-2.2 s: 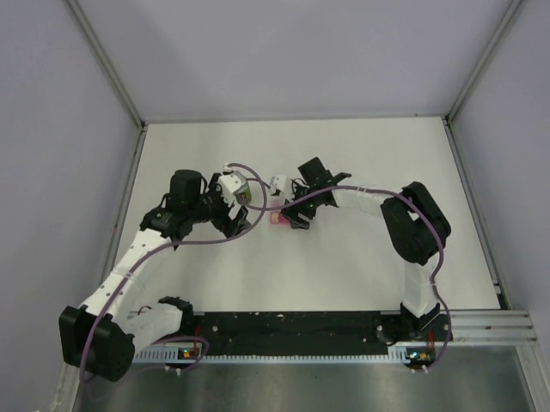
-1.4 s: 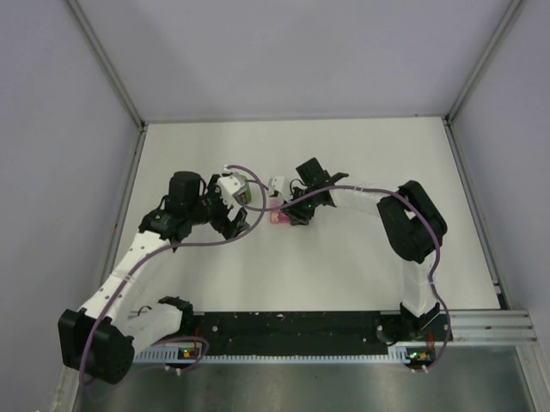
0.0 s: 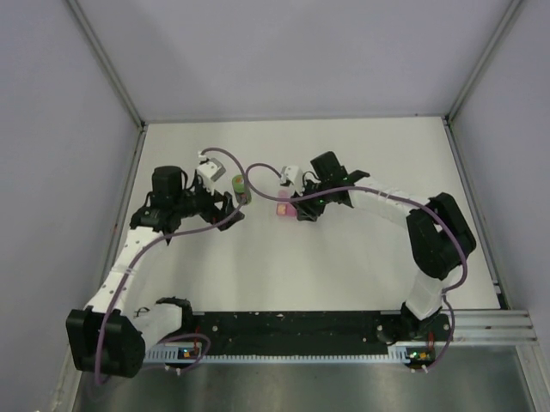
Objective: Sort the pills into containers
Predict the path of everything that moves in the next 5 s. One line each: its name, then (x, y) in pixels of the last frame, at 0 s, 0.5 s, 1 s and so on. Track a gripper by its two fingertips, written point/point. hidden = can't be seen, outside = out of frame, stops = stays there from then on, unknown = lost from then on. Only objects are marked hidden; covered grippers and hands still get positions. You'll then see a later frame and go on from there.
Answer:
pink pill organizer: (291, 209) (293, 200) (296, 199) stops
robot's left gripper: (225, 199)/(243, 215) (240, 179)/(256, 179) (267, 176)/(280, 166) (289, 189)/(301, 178) (291, 193)/(301, 183) (291, 194)/(299, 186) (291, 198)/(297, 192) (290, 202)/(295, 198) (292, 203)/(295, 201) stops
robot's right gripper: (299, 217)/(303, 207) (301, 209)/(305, 198) (305, 209)/(309, 197) (307, 208)/(311, 196) (308, 209)/(312, 197) stops

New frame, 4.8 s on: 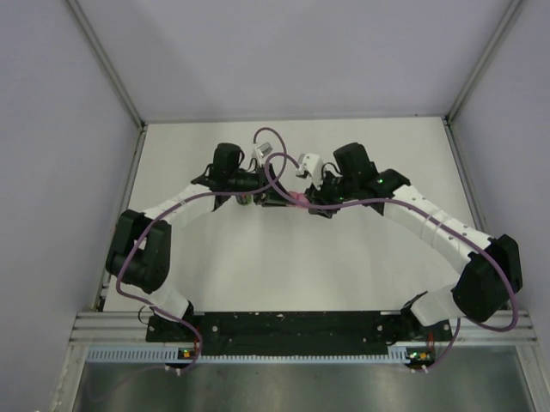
robot's left gripper: (293, 204)/(295, 202) (293, 204)/(296, 202) (293, 205)/(298, 200) (293, 205)/(297, 201) (293, 205)/(298, 201) (291, 205)/(296, 200) (291, 203)/(296, 198) (305, 207)/(307, 205) (306, 205)/(309, 203) (306, 205)/(308, 202) (299, 200)/(300, 197)
robot's right gripper: (311, 209)/(315, 198) (310, 211)/(315, 200) (309, 210)/(314, 198) (309, 210)/(313, 198) (309, 210)/(313, 198) (309, 209)/(314, 198) (309, 209)/(314, 198) (310, 209)/(315, 198) (310, 208)/(315, 197) (307, 212)/(316, 191) (313, 202)/(326, 183)

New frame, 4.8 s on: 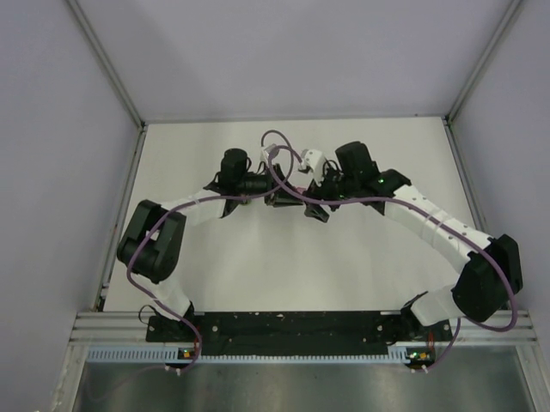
pink pill organizer: (298, 195) (298, 193) (301, 197) (301, 198) (301, 198) (302, 198) (305, 198) (309, 214) (310, 219) stops
robot's left gripper: (303, 202)/(305, 199) (298, 199)/(299, 197) (303, 204)/(304, 203) (303, 205)/(305, 204) (303, 206)/(304, 205) (304, 204)/(305, 203) (305, 204)/(307, 203) (310, 221)/(313, 219) (311, 225)/(315, 223) (310, 227)/(316, 225) (308, 227)/(317, 225)
robot's right gripper: (306, 212)/(318, 190) (313, 199)/(323, 182) (307, 203)/(312, 192) (307, 204)/(308, 199) (307, 205)/(308, 200) (307, 207)/(311, 197) (323, 204)/(330, 193) (333, 212)/(340, 202) (333, 216)/(341, 206) stops

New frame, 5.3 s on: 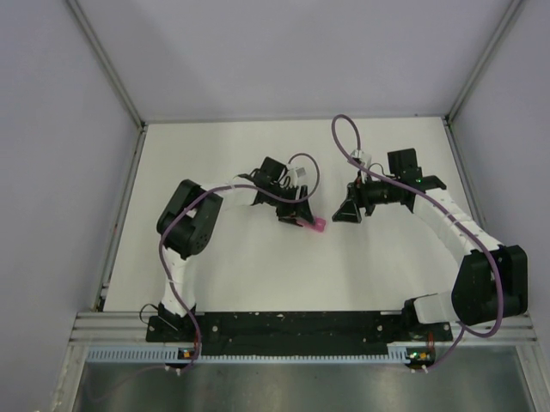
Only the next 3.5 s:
robot's left gripper: (302, 225)/(314, 223) (293, 220)/(307, 221) (286, 216)/(300, 219) (278, 200)/(297, 206) (269, 176)/(293, 188) (231, 141)/(261, 150) (188, 156)/(219, 157) (184, 164)/(214, 164)
robot's right gripper: (333, 218)/(341, 207) (333, 218)/(341, 207) (334, 216)/(344, 202) (339, 205)/(355, 189) (346, 199)/(368, 183) (356, 187)/(385, 176) (360, 174)/(391, 166) (370, 169)/(403, 161)

